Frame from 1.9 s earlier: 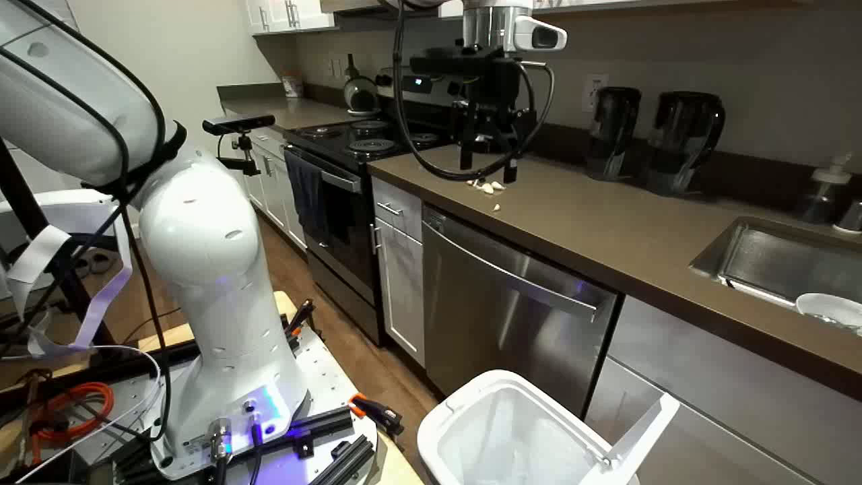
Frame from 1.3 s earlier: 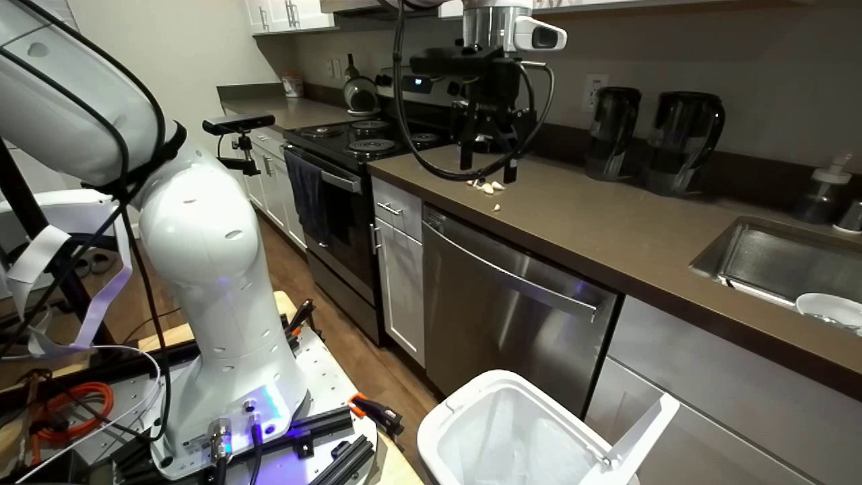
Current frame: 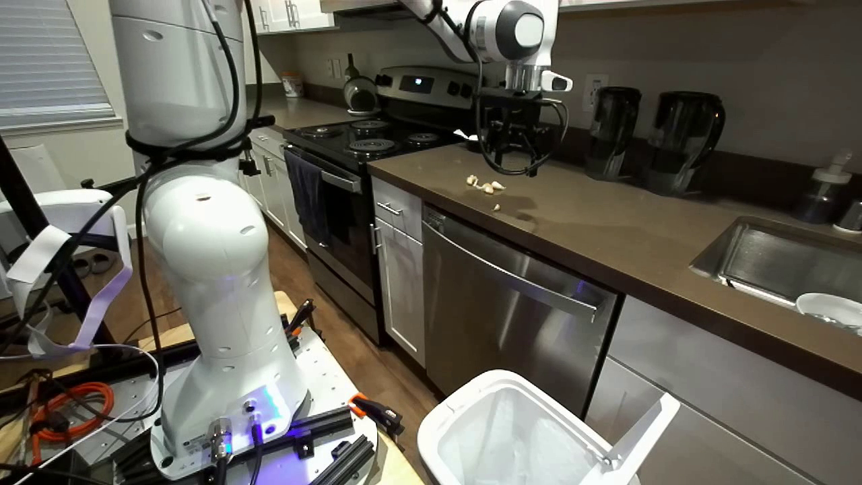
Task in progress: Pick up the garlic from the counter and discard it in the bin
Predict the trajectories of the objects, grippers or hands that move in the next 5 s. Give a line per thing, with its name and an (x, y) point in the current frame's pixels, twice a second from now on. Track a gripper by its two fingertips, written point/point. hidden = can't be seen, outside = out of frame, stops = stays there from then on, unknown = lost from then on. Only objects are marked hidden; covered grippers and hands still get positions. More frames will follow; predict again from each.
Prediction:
small garlic clove: (497, 207) (497, 207) (497, 207) (497, 207) (497, 207) (495, 207) (492, 207) (489, 207) (481, 209) (475, 215) hidden
gripper: (532, 176)/(500, 169) (519, 191)/(489, 181) (516, 205)/(488, 196) (510, 212)/(494, 206) (505, 210)/(502, 209) (505, 211)/(495, 207) (501, 212)/(493, 208) (491, 213)/(487, 211) (484, 215)/(481, 213) (478, 217)/(474, 215) (483, 234)/(480, 231)

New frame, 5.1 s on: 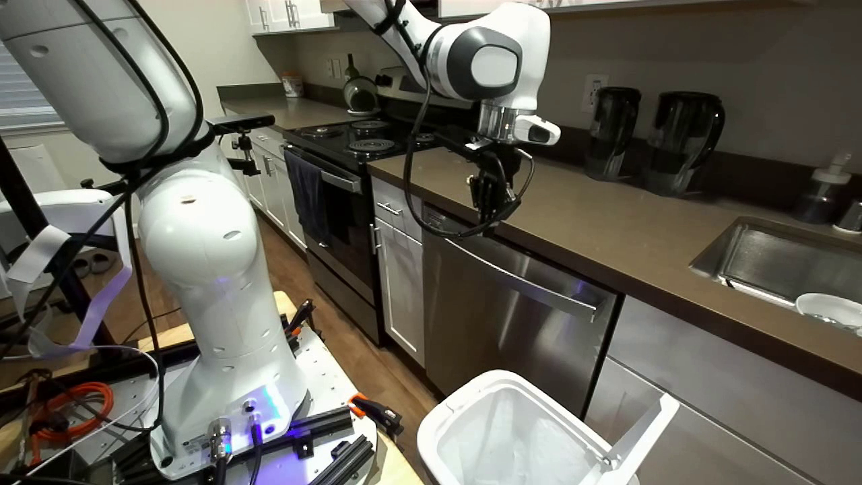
gripper: (487, 237)/(484, 234) (495, 250)/(492, 247) (483, 271)/(481, 267) (472, 287)/(471, 283) (481, 287)/(480, 283) (491, 275)/(487, 259) (515, 230)/(499, 211) (545, 194)/(518, 183) (533, 180)/(501, 173) (524, 183)/(490, 179) (518, 185)/(485, 184)

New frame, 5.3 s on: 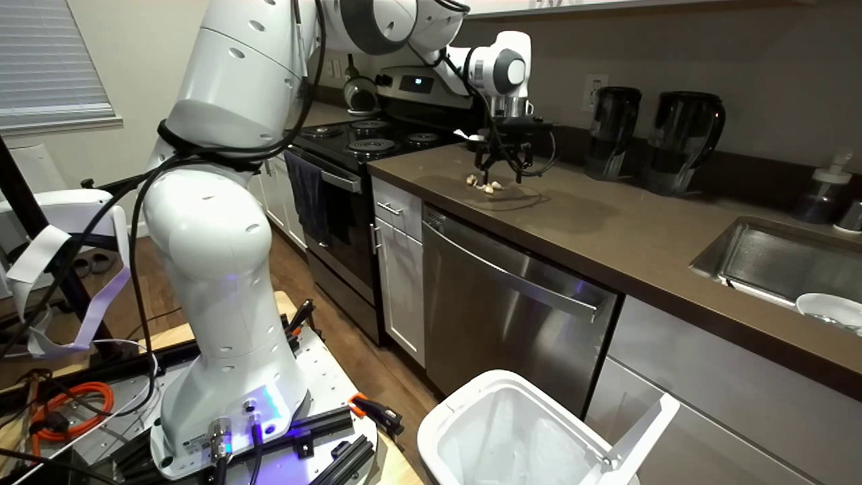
white garlic clove: (488, 189) (488, 189) (488, 189) (490, 189) (494, 190) (498, 193) (498, 193) (505, 200) (508, 222) (496, 237) hidden
gripper: (518, 182)/(487, 184) (516, 184)/(487, 186) (506, 187)/(480, 187) (499, 191)/(486, 191) (497, 193)/(491, 193) (502, 196)/(496, 196) (502, 197)/(495, 196) (510, 202)/(502, 201) (518, 228)/(510, 225) (488, 253)/(481, 250) (454, 288)/(448, 283)

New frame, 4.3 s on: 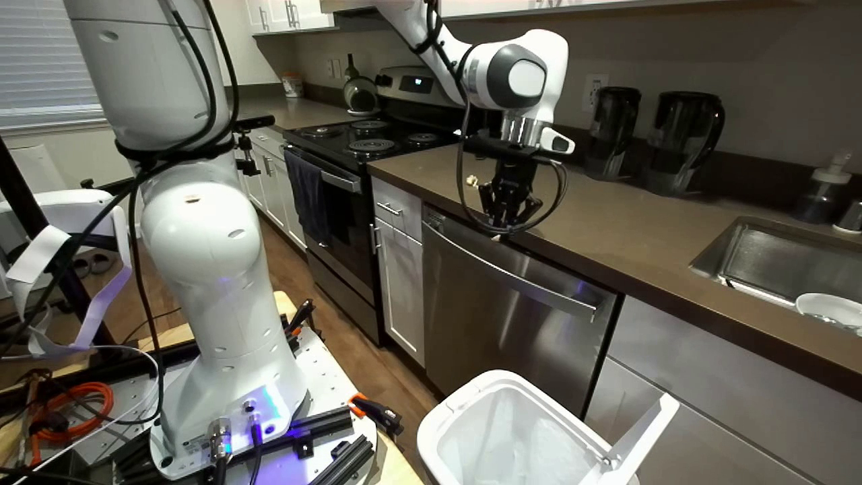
gripper: (503, 241)/(495, 238) (460, 278)/(454, 273) (461, 295)/(456, 290) (505, 277)/(500, 272) (542, 268)/(526, 256) (558, 229)/(526, 217) (557, 191)/(521, 185) (544, 181)/(509, 179) (534, 177)/(501, 177) (515, 181)/(485, 181) (517, 183)/(489, 184)

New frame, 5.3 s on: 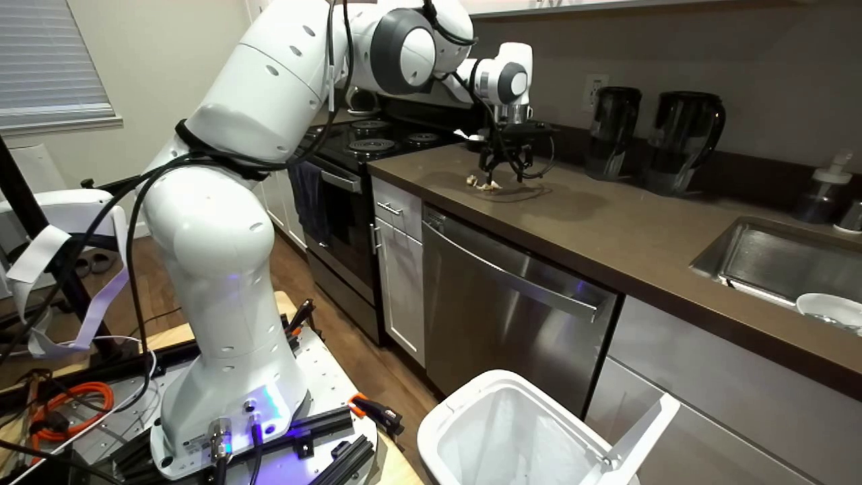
white garlic clove: (494, 186) (498, 186) (502, 186) (506, 186) (511, 188) (517, 192) (510, 207) (499, 225) (488, 243) (488, 250) (492, 257)
gripper: (519, 181)/(491, 184) (514, 184)/(495, 187) (508, 186)/(499, 187) (508, 187)/(502, 187) (514, 190)/(507, 190) (519, 193)/(512, 193) (530, 219)/(523, 217) (506, 248)/(499, 244) (487, 249)/(481, 244) (487, 253)/(483, 248) (487, 262)/(484, 257)

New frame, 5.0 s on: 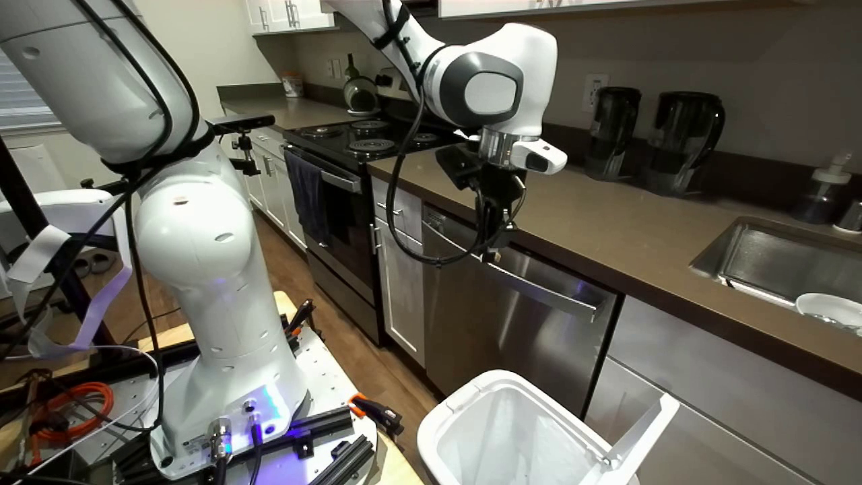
gripper: (487, 262)/(484, 257) (489, 279)/(487, 273) (491, 289)/(487, 275) (503, 271)/(490, 247) (523, 220)/(501, 202) (543, 187)/(511, 179) (550, 175)/(515, 172) (526, 175)/(495, 169) (512, 181)/(483, 172) (501, 188)/(473, 179) (494, 189)/(480, 185)

